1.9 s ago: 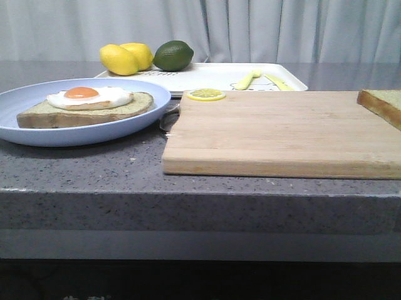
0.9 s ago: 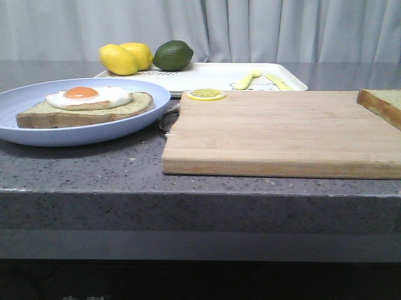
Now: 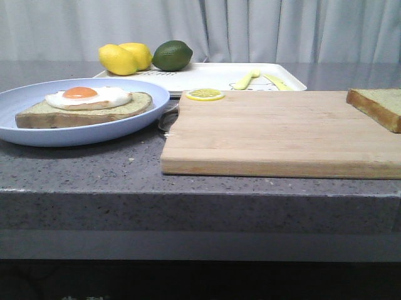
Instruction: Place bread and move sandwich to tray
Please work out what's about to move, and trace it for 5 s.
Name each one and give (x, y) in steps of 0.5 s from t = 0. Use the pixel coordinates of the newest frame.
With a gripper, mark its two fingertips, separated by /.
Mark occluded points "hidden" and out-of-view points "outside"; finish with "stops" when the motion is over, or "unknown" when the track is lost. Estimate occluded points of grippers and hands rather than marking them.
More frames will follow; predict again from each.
plain bread slice: (385, 108) hidden hidden hidden (60, 38) (70, 49) (68, 71) (71, 78) (76, 82) stops
right gripper: outside outside outside outside (98, 3)/(115, 13) (106, 14)/(119, 26) (105, 39)/(119, 51) (102, 48)/(122, 71) (136, 25)/(163, 46) outside outside

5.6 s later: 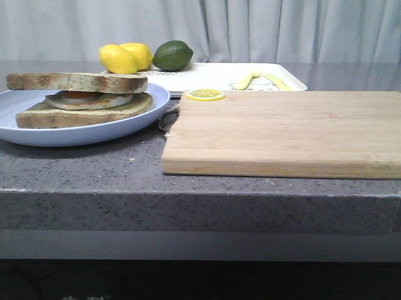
plain bread slice: (77, 83) (77, 83) (77, 83) (77, 83) (79, 81) (95, 41) (135, 1) (158, 32) (157, 47) (158, 54) (158, 54)
light blue plate: (76, 112) (76, 112) (76, 112) (76, 112) (78, 112) (92, 72) (136, 28) (157, 55) (155, 70) (154, 77) (154, 77)
bread slice with fried egg: (85, 109) (85, 109) (85, 109) (85, 109) (87, 109) (103, 69) (146, 24) (165, 49) (163, 65) (161, 71) (161, 71)
left gripper: outside outside outside (20, 107)/(7, 124) (20, 106)/(11, 118) (36, 66)/(28, 75) (82, 32)/(72, 39) (106, 60)/(99, 68) (104, 71)/(96, 79) (112, 66)/(91, 81) outside

